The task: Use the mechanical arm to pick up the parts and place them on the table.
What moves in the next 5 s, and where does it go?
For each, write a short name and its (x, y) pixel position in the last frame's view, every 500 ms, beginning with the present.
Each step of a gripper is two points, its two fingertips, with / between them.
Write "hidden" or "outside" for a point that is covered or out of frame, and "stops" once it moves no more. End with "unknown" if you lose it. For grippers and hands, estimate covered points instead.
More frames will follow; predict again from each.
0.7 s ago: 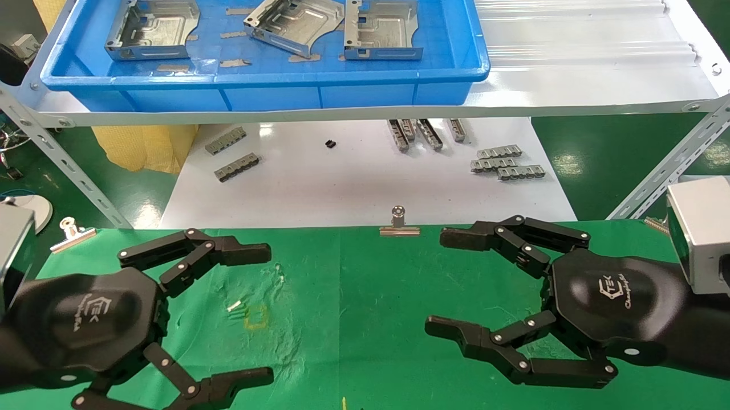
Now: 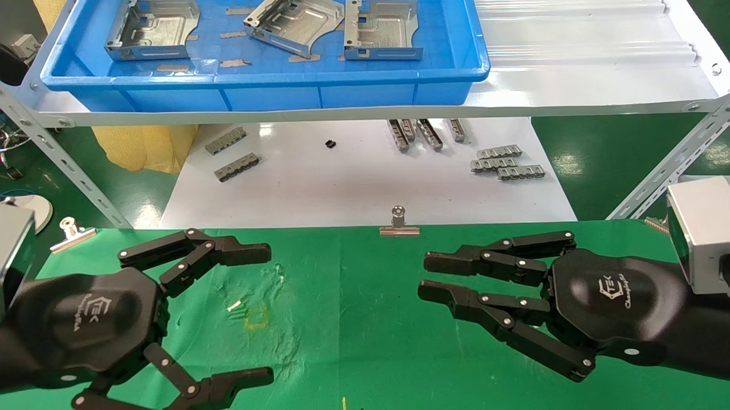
stamped metal bracket: (295, 20) (295, 20) (295, 20) (295, 20) (295, 20) (295, 20) (297, 20) (300, 33) (304, 45) (274, 147) (245, 266)
robot's left gripper: (270, 360)/(267, 259) (273, 331)/(268, 234) (297, 91)/(268, 32) outside (300, 1)/outside (294, 8)/outside (286, 4)/outside outside outside (271, 102)/(268, 92) (255, 253)/(255, 245)
robot's right gripper: (424, 291)/(427, 257) (423, 278)/(424, 269) (423, 276)/(424, 271) (423, 276)/(424, 271) (423, 277)/(424, 269) (424, 291)/(427, 257) (431, 316)/(438, 239) (439, 332)/(447, 230) stops

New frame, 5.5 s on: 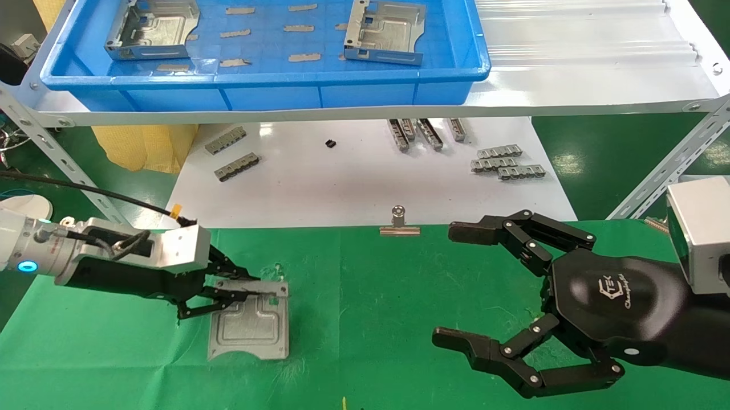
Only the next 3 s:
robot's left gripper: (258, 285)/(258, 277) (260, 288)/(260, 273) (251, 292)/(248, 261) (258, 294)/(252, 248) (273, 287)/(263, 234) (277, 287)/(266, 227) (274, 314)/(266, 236)

